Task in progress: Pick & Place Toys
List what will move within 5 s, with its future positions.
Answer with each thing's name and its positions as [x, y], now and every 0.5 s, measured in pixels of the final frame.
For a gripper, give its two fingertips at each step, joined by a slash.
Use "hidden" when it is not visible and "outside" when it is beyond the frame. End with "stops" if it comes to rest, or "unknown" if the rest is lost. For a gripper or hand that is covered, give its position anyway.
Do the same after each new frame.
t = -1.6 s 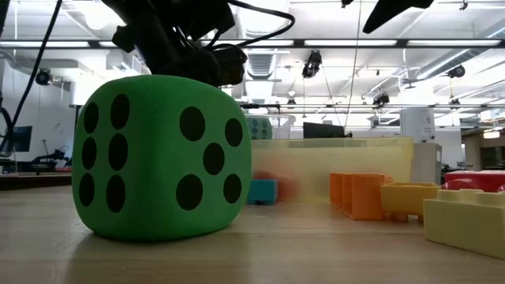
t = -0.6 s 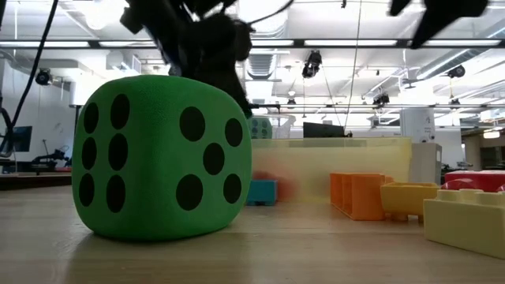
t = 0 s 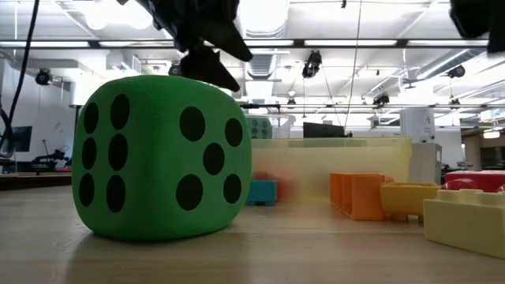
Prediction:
red wheeled toy block: [477, 192] [477, 192] [477, 192] [477, 192] [477, 191] [475, 184] [476, 151] [389, 67] [348, 105] [324, 133] [323, 151]
robot's left gripper: [240, 86]/[250, 57] [218, 68]/[223, 31] [217, 70]/[224, 33] [215, 72]/[221, 36] [214, 73]/[221, 37] [211, 76]/[217, 42] [202, 83]/[208, 51] [199, 85]/[207, 53] [133, 103]/[127, 72] [98, 104]/[85, 74] [72, 89]/[54, 49]
robot's right gripper: outside outside [496, 113]/outside [500, 143]/outside outside outside outside [390, 66]/[391, 66] [338, 114]/[338, 115] [327, 140]/[327, 140] [328, 158]/[328, 158]

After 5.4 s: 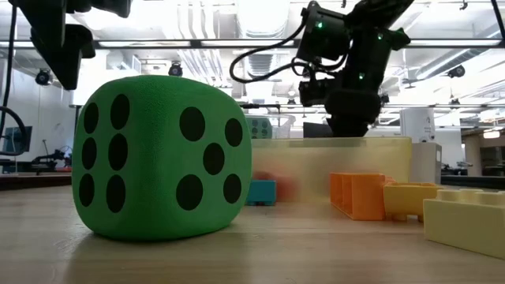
red wheeled toy block: [328, 170] [330, 175] [330, 178] stops
robot's left gripper: [73, 89]/[57, 50] [73, 89]/[59, 49] [72, 89]/[59, 49] [73, 89]/[58, 49] [69, 88]/[56, 48] [10, 87]/[32, 47] outside outside outside outside outside
robot's right gripper: [333, 169]/[333, 169] [336, 175]/[336, 175] [334, 172]/[334, 172] [334, 170]/[334, 170] [331, 169]/[333, 169] [328, 150]/[335, 152] [326, 96]/[334, 105] [341, 48]/[348, 64] stops

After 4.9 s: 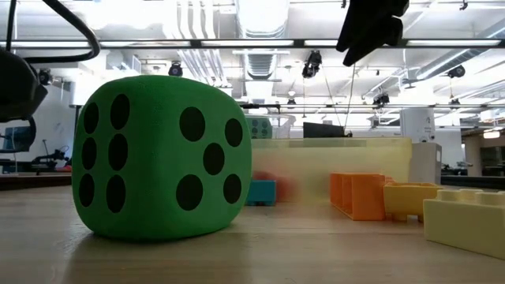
translucent yellow bin: [306, 170] [306, 170] [306, 170] [306, 170] [306, 170] [306, 170] [302, 170] [291, 170] [280, 170] [272, 170] [273, 170]
robot's left gripper: outside outside [89, 109]/[101, 100] [223, 99]/[230, 92] [232, 104]/[237, 98] [247, 131]/[252, 127] [237, 151]/[241, 148] [207, 160]/[211, 159] [210, 158]/[214, 157] [218, 155]/[221, 153] [214, 157]/[224, 151]
robot's right gripper: [340, 52]/[346, 65] [340, 53]/[346, 66] [346, 48]/[353, 65] [358, 33]/[364, 55] [355, 35]/[362, 55] [356, 33]/[364, 54] [357, 33]/[365, 55] [356, 33]/[364, 54] [360, 29]/[367, 52] stops

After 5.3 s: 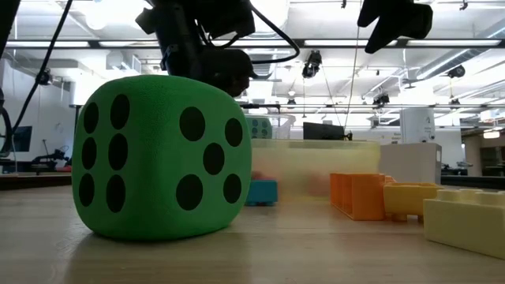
large green foam die: [162, 158] [162, 158] [162, 158] [162, 158] [162, 158] [162, 158] [162, 158] [169, 157] [181, 156] [184, 157] [191, 129]
robot's left gripper: [212, 158]/[226, 150] [204, 151]/[229, 133] [175, 122]/[203, 101] [100, 69]/[141, 16] [97, 50]/outside [129, 88]/[174, 20] [133, 117]/[184, 53] [134, 153]/[180, 74] [138, 171]/[178, 90] [154, 152]/[169, 121] [152, 138]/[163, 104]
robot's right gripper: [362, 28]/[369, 52] [362, 28]/[369, 52] [361, 25]/[370, 50] outside/[364, 16] [349, 17]/[360, 62] [292, 60]/[307, 81] [285, 50]/[286, 51] [301, 29]/[302, 30] [307, 3]/[308, 5] stops

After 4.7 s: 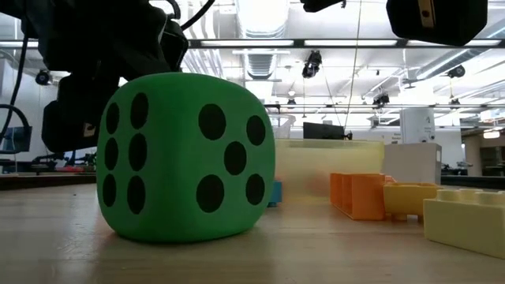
large green foam die: [185, 157] [194, 110] [203, 64] [212, 17] [224, 29] [219, 56] [210, 69] [207, 86] [211, 97] [208, 106] [208, 117]
robot's left gripper: [153, 151]/[165, 122] [153, 99]/[162, 59] outside [191, 11]/outside [208, 22]/[214, 10] [206, 44]/[212, 37] [197, 62]/[202, 59] [200, 74]/[203, 73] [208, 82]/[209, 85] [204, 90]/[205, 93] [206, 104]/[206, 106]
robot's right gripper: [307, 3]/[308, 4] outside outside outside outside outside outside outside outside outside outside

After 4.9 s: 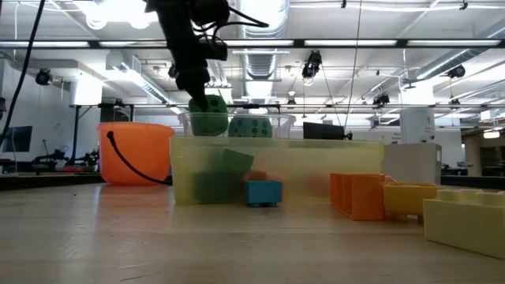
large green foam die: [208, 116] [208, 124] [207, 131] [207, 140] [207, 152] [206, 160] stops
robot's left gripper: [205, 101]/[206, 104] [206, 109]/[207, 111] [206, 118]/[206, 118] [205, 130]/[205, 130] [205, 139]/[205, 139] [203, 144]/[203, 144] [203, 143]/[202, 144] [200, 137]/[200, 139] [205, 119]/[206, 119] [189, 88]/[197, 83] [166, 44]/[177, 23]

